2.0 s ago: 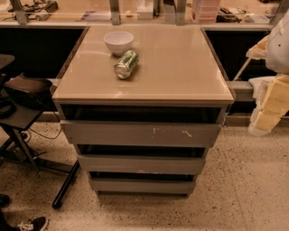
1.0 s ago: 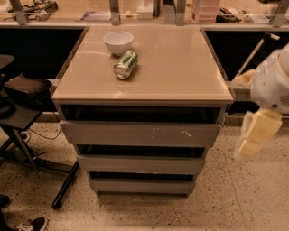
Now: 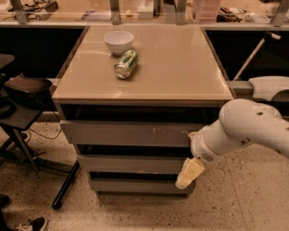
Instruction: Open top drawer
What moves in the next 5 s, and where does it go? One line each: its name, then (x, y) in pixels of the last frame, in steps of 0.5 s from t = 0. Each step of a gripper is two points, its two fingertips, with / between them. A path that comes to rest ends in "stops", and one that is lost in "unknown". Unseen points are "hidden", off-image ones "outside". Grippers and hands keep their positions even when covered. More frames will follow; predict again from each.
gray top drawer: (141, 103) (141, 103) (141, 103) (141, 103) (141, 103) (141, 103) (141, 103) (141, 106) (141, 109) (141, 111) (141, 111)
robot gripper: (180, 186)/(189, 135) (169, 170)/(188, 123) (166, 159)/(190, 113) (165, 157)/(189, 114) (162, 151)/(185, 113) (162, 144)/(181, 115) (164, 135)/(176, 123) (165, 139)/(176, 123) (165, 142)/(174, 127) (166, 145)/(173, 131) (166, 144)/(173, 131)

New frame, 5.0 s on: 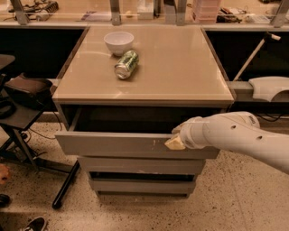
gray top drawer: (141, 111) (140, 114) (140, 115) (140, 118) (140, 119) (140, 122) (140, 124) (139, 127) (139, 128) (139, 129) (139, 131)
robot gripper: (166, 144)/(173, 131) (167, 147)/(174, 135) (168, 148)/(175, 136) (168, 152)/(176, 139) (168, 153)/(176, 141) (169, 157)/(176, 145) (170, 160)/(177, 147) (170, 164)/(177, 151) (170, 166)/(178, 153) (171, 167)/(178, 154) (171, 170)/(178, 157)

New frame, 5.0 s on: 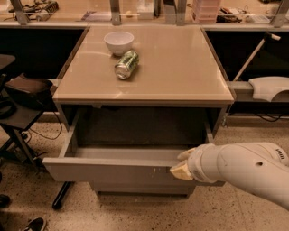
gray top drawer: (139, 131) (138, 134) (138, 135) (138, 137) (138, 139) (137, 141) (137, 142) (137, 143) (136, 145) stops
robot gripper: (171, 170)/(178, 157) (171, 175)/(179, 161) (172, 176)/(179, 163) (172, 178)/(180, 165) (173, 181)/(181, 167) (174, 184)/(181, 170) (174, 186)/(182, 172) (174, 188)/(182, 174) (174, 191)/(182, 176) stops

